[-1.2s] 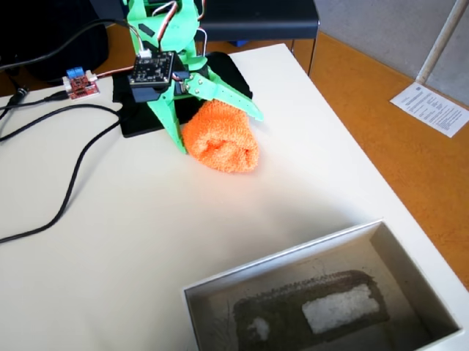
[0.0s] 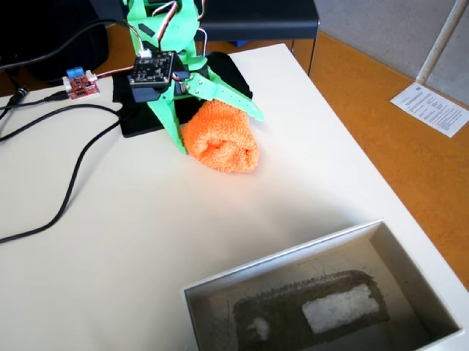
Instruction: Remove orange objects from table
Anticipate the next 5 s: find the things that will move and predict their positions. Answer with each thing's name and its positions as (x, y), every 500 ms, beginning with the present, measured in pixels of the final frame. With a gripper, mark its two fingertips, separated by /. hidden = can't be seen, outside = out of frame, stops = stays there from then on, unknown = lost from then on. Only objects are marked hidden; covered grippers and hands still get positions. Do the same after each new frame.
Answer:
fuzzy orange sock: (221, 135) (221, 135) (221, 135) (225, 135) (225, 135) (225, 135) (208, 155) (286, 221) (325, 281) (328, 301) hidden
green gripper: (185, 153)/(262, 119) (185, 153)/(262, 119) (185, 153)/(262, 119) (188, 153)/(265, 117) (186, 127)/(287, 76) (182, 154)/(259, 110) (183, 158)/(214, 148) (211, 238)/(272, 221) (246, 301)/(301, 281) (258, 319)/(301, 299) outside

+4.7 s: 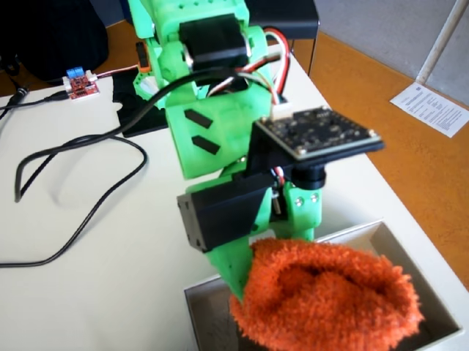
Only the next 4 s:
green gripper: (254, 317)/(299, 297) outside outside outside outside (183, 159)/(272, 83) (185, 153)/(274, 85) stops

